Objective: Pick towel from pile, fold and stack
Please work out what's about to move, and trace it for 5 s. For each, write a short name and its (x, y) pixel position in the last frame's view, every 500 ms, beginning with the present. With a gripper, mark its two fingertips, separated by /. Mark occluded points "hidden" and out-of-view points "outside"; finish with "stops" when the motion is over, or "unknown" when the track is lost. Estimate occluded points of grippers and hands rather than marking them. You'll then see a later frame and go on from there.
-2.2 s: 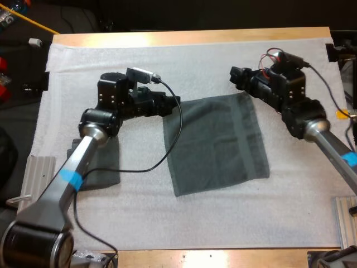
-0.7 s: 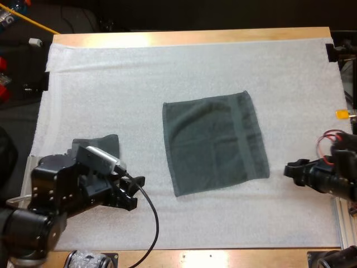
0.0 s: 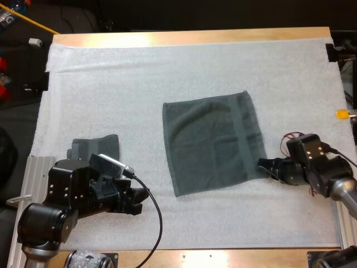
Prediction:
dark grey towel: (215, 143) (215, 143) (216, 144) (217, 145) (217, 145) (217, 145) (217, 145) (217, 145) (218, 147) (219, 149) (221, 156)
robot's left gripper: (132, 183)/(149, 187) (132, 183)/(149, 187) (141, 184)/(157, 191) (166, 181)/(182, 193) (180, 185)/(195, 196) (185, 190)/(196, 199) (189, 185)/(199, 193) (186, 184)/(196, 192) (188, 189)/(189, 190) (190, 184)/(191, 184) (192, 191)/(193, 191)
robot's right gripper: (271, 169)/(282, 169) (265, 173)/(273, 174) (269, 171)/(270, 171) (275, 171)/(277, 171) (275, 172)/(277, 172) (275, 172)/(277, 172) (275, 172)/(277, 172) (275, 173)/(277, 173) (275, 173)/(277, 173) (276, 175)/(278, 175) (279, 179)/(281, 179)

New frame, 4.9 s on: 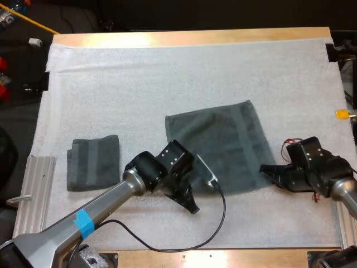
dark grey towel: (220, 151) (223, 170) (219, 165) (217, 159) (218, 157) stops
robot's left gripper: (194, 190)/(194, 190) (195, 214)/(195, 214) (195, 176)/(195, 177) (183, 160)/(184, 160) (182, 151)/(183, 151) (176, 148)/(190, 152) (169, 137)/(188, 145) (159, 155)/(178, 156) (152, 167)/(170, 166) (154, 160)/(172, 159) (154, 160)/(172, 159)
robot's right gripper: (278, 179)/(280, 179) (286, 194)/(288, 194) (263, 171)/(265, 171) (251, 154)/(253, 155) (260, 145)/(261, 145) (246, 127)/(259, 133) (241, 129)/(262, 129) (264, 151)/(287, 145) (274, 156)/(298, 147) (300, 134)/(318, 133) (282, 137)/(301, 137)

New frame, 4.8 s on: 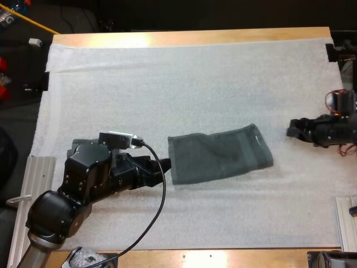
dark grey towel: (219, 156) (219, 156) (219, 156) (226, 156) (237, 158) (246, 161) (248, 162) (247, 162) stops
robot's left gripper: (154, 160)/(172, 159) (154, 161)/(171, 160) (153, 163)/(171, 162) (153, 163)/(171, 162) (150, 172)/(168, 172) stops
robot's right gripper: (290, 133)/(306, 132) (274, 143)/(287, 145) (260, 153)/(272, 155) (264, 157)/(267, 158) (311, 153)/(312, 153) (287, 158)/(288, 157) (248, 167)/(249, 167) (226, 170)/(247, 165) (202, 177)/(225, 170) (208, 172)/(230, 164) (240, 181)/(265, 169)

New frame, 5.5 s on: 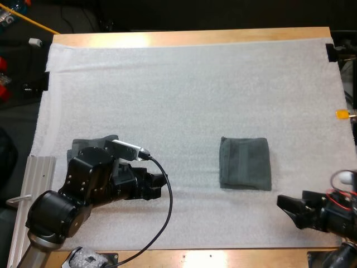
dark grey towel: (245, 164) (245, 164) (245, 164) (245, 164) (245, 164) (246, 164) (248, 164) (241, 161) (197, 148) (149, 135) (129, 119)
robot's left gripper: (150, 172)/(169, 174) (169, 165)/(189, 166) (195, 153)/(214, 148) (201, 162)/(218, 154) (213, 167)/(231, 159) (231, 172)/(250, 165) (239, 174)/(250, 169) (240, 170)/(241, 170) (199, 147)/(200, 148) (142, 132)/(143, 132) (130, 112)/(131, 112)

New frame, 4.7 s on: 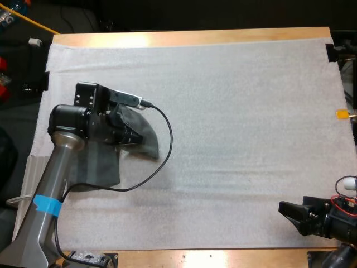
dark grey towel: (134, 131) (125, 111) (107, 155) (99, 158) (93, 160) stops
robot's left gripper: (133, 129)/(134, 129) (123, 106)/(124, 106) (102, 154)/(102, 154) (80, 155)/(81, 155) (74, 154)/(88, 155) (68, 146)/(91, 147) (90, 145)/(111, 144) (95, 144)/(115, 143) (87, 153)/(109, 153) (91, 171)/(112, 170) (84, 137)/(106, 135)
robot's right gripper: (278, 207)/(302, 193) (278, 207)/(302, 193) (278, 207)/(302, 193) (278, 207)/(302, 193) (277, 210)/(299, 196) (271, 208)/(291, 191) stops

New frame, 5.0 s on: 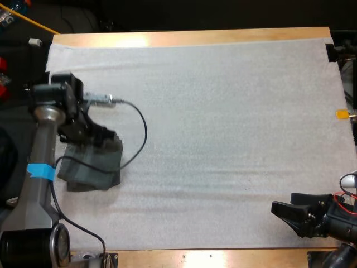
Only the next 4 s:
robot's left gripper: (84, 137)/(106, 135) (100, 111)/(123, 112) (94, 113)/(118, 115) (90, 134)/(115, 137) (84, 162)/(110, 165) (70, 191)/(98, 196) (69, 220)/(97, 224) (70, 224)/(98, 229) (72, 189)/(100, 194)
robot's right gripper: (270, 207)/(290, 190) (260, 188)/(285, 173) (263, 153)/(289, 143) (325, 142)/(356, 142) (339, 169)/outside (339, 194)/outside (336, 215)/outside (336, 213)/outside (333, 190)/outside

